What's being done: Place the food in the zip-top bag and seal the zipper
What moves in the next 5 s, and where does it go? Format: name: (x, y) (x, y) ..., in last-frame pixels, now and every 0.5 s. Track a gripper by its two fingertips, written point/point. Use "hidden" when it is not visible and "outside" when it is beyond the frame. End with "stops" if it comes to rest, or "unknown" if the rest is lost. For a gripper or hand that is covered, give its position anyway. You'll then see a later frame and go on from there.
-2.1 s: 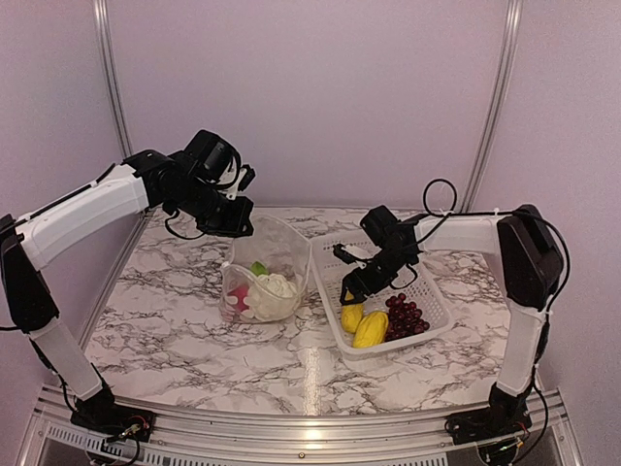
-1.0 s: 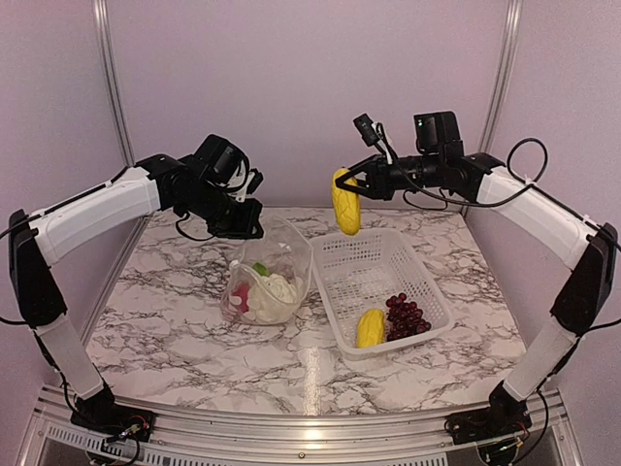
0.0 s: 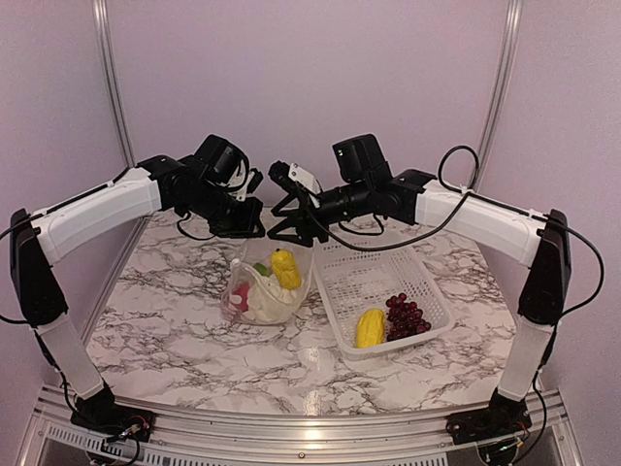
clear zip-top bag: (269, 275) (266, 277) (266, 277) (263, 277) (261, 279) (259, 276) stops
slim yellow toy corn: (285, 269) (288, 294) (286, 297) (286, 295) (287, 296) (286, 294) (282, 294) (278, 297) (274, 299) stops
plump yellow toy corn: (371, 329) (371, 329) (371, 329) (371, 329) (371, 329) (371, 329) (371, 329) (371, 329) (370, 329) (363, 329) (356, 301)
white toy cauliflower: (270, 296) (264, 298) (264, 298) (262, 302) (261, 304) (259, 301) (256, 296) stops
robot's left gripper: (263, 234)/(263, 234) (261, 236)/(261, 236) (261, 236)/(261, 236) (246, 238)/(254, 238) (234, 237)/(241, 238) (236, 235)/(236, 235) (237, 232)/(237, 232) (238, 233)/(238, 233) (238, 234)/(238, 234) stops
robot's right gripper: (269, 236)/(274, 214) (289, 284)/(282, 251) (292, 325)/(284, 305) (279, 291)/(279, 290) (279, 287)/(279, 287) (280, 289)/(277, 280) (323, 256)/(321, 237) (383, 316)/(379, 293) (388, 333)/(372, 308) (381, 339)/(364, 319) (381, 307)/(371, 290)

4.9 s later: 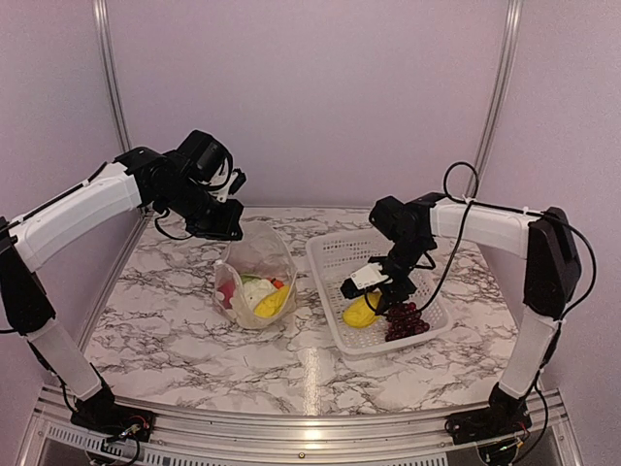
clear zip-top bag: (255, 277) (260, 277) (262, 277) (261, 277) (261, 277) (260, 277) (259, 278) (255, 278) (264, 284) (270, 285) (272, 285)
slim yellow toy corn: (272, 301) (277, 302) (279, 302) (278, 303) (278, 304) (276, 307) (273, 308) (277, 301) (285, 293) (290, 297) (293, 302)
plump yellow toy corn: (364, 310) (325, 263) (290, 235) (271, 242) (270, 263) (272, 284) (268, 283) (267, 288) (276, 280) (281, 280) (283, 282)
white toy cauliflower: (254, 297) (257, 298) (258, 298) (257, 299) (256, 300) (255, 302) (254, 302) (255, 307) (268, 312) (271, 317) (270, 319)
red toy fruit: (228, 294) (231, 293) (233, 292) (233, 292) (233, 292) (233, 292) (232, 292) (228, 302) (240, 318) (243, 325) (243, 327)
robot's left gripper: (240, 237)/(240, 237) (251, 234)/(251, 234) (255, 238)/(255, 238) (256, 236)/(256, 236) (255, 235)/(255, 235) (253, 234)/(253, 234) (251, 235)/(251, 235) (236, 239)/(237, 239) (235, 237)/(235, 237) (241, 243)/(241, 243) (243, 243)/(243, 243)
robot's right gripper: (378, 313)/(367, 296) (353, 249)/(348, 229) (302, 237)/(300, 216) (277, 253)/(276, 236) (279, 262)/(281, 235) (274, 323)/(265, 291) (277, 319)/(275, 310) (273, 291)/(273, 291) (283, 262)/(283, 261) (288, 284)/(285, 262) (369, 246)/(373, 226)

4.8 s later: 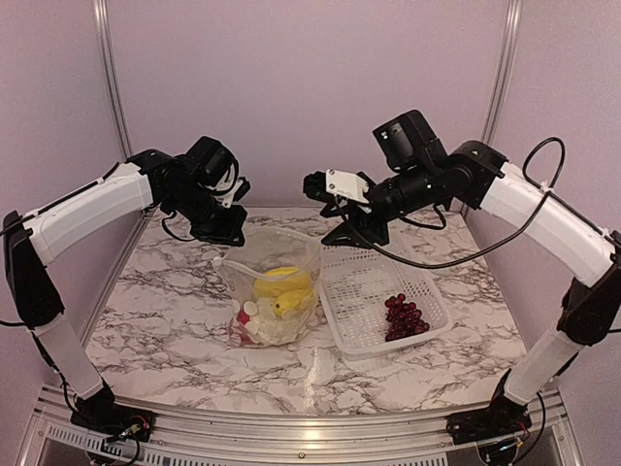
slim yellow toy corn: (292, 302) (293, 302) (293, 302) (293, 302) (293, 303) (295, 305) (295, 306) (295, 306) (294, 309) (295, 314) (294, 318)
bunch of dark red grapes: (405, 318) (405, 318) (405, 318) (398, 308) (372, 258) (341, 178) (300, 197) (298, 240) (279, 266) (277, 278) (271, 287)
red toy fruit: (243, 327) (243, 327) (243, 327) (243, 327) (242, 327) (242, 327) (242, 327) (242, 327) (241, 322) (241, 317) (240, 314)
robot's right gripper: (324, 243)/(324, 217) (388, 289)/(395, 269) (391, 310)/(401, 290) (389, 305)/(392, 301) (362, 228)/(363, 225) (340, 137)/(341, 133) (287, 171)/(287, 168) (289, 218)/(289, 215) (249, 278)/(249, 274) (267, 239)/(267, 235) (246, 283)/(246, 275)

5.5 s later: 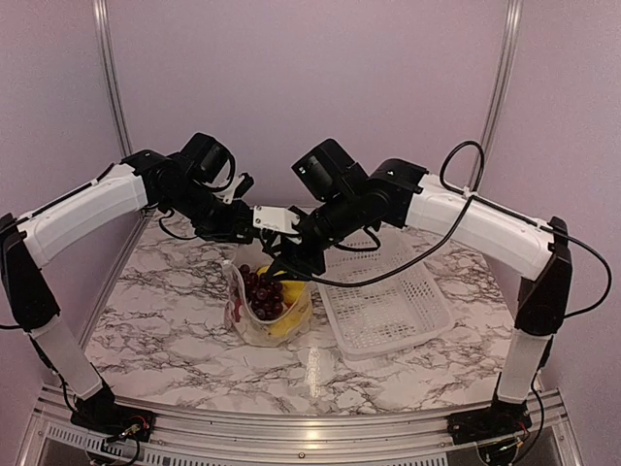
slim yellow toy corn: (288, 320) (287, 321) (287, 320) (291, 301) (294, 304) (297, 302) (299, 298) (293, 304) (283, 313) stops
plump yellow toy corn: (282, 285) (282, 293) (286, 303) (286, 283) (286, 280) (289, 279) (291, 277) (288, 278) (284, 283) (281, 287) (279, 286)
bunch of dark red grapes: (261, 291) (259, 293) (258, 293) (257, 283) (254, 290) (257, 290) (260, 288) (253, 288) (244, 290) (241, 292) (239, 293)
red toy fruit: (238, 310) (238, 309) (238, 309) (239, 312) (240, 316) (241, 318) (242, 318) (237, 312) (229, 302) (223, 304) (221, 305)
robot's left gripper: (250, 241)/(250, 241) (252, 240)/(252, 240) (251, 241)/(251, 241) (195, 223)/(220, 224) (206, 258)/(222, 264) (220, 263)/(232, 273) (222, 265)/(228, 270) (222, 264)/(222, 264) stops
robot's right gripper: (266, 280)/(266, 255) (258, 323)/(256, 293) (245, 323)/(247, 310) (256, 281)/(256, 281) (267, 288)/(267, 287) (272, 281)/(272, 281) (279, 271)/(279, 270) (279, 272)/(280, 267) (251, 243)/(251, 224) (218, 269)/(218, 252) (218, 263)/(220, 247)

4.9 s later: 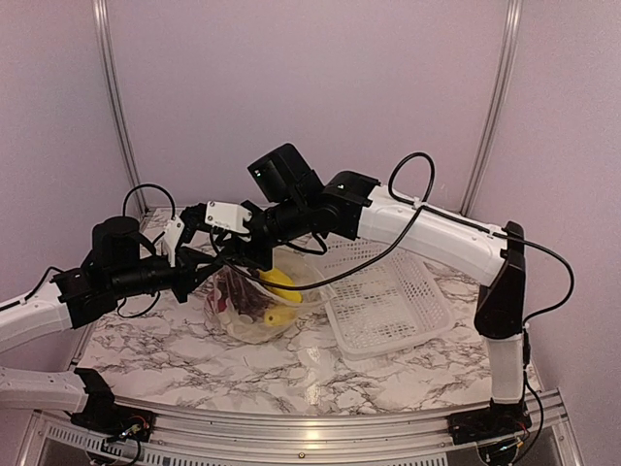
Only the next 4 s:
clear zip-top bag: (263, 294) (259, 294) (259, 294) (253, 295) (253, 291) (253, 290) (255, 290) (259, 291) (265, 272)
slim yellow toy corn: (281, 316) (277, 316) (277, 315) (277, 305) (282, 287) (283, 283) (284, 284) (287, 286) (292, 267)
plump yellow toy corn: (279, 285) (275, 287) (275, 286) (273, 283) (273, 270) (273, 270) (274, 270) (278, 272) (282, 255)
bunch of dark red grapes: (240, 293) (238, 293) (238, 293) (236, 288) (240, 278) (240, 278) (240, 278) (244, 280) (250, 263)
white toy cauliflower: (253, 322) (249, 323) (249, 323) (247, 322) (256, 314) (258, 313) (259, 313) (262, 314) (268, 298)
red toy fruit: (221, 305) (215, 304) (214, 304) (212, 311) (221, 316) (222, 316) (224, 315) (226, 315) (236, 307)
robot's left gripper: (222, 262)/(222, 262) (220, 261)/(220, 261) (220, 260)/(220, 260) (211, 259)/(211, 259) (205, 257)/(205, 257) (202, 257)/(202, 257) (203, 258)/(203, 258) (206, 260)/(206, 260) (211, 221)/(211, 221)
robot's right gripper: (217, 262)/(219, 246) (220, 260)/(221, 251) (220, 256)/(220, 253) (240, 260)/(240, 257) (291, 253)/(291, 251) (307, 254)/(308, 252) (320, 257)/(320, 255) (325, 260)/(325, 258) (308, 214)/(308, 212)

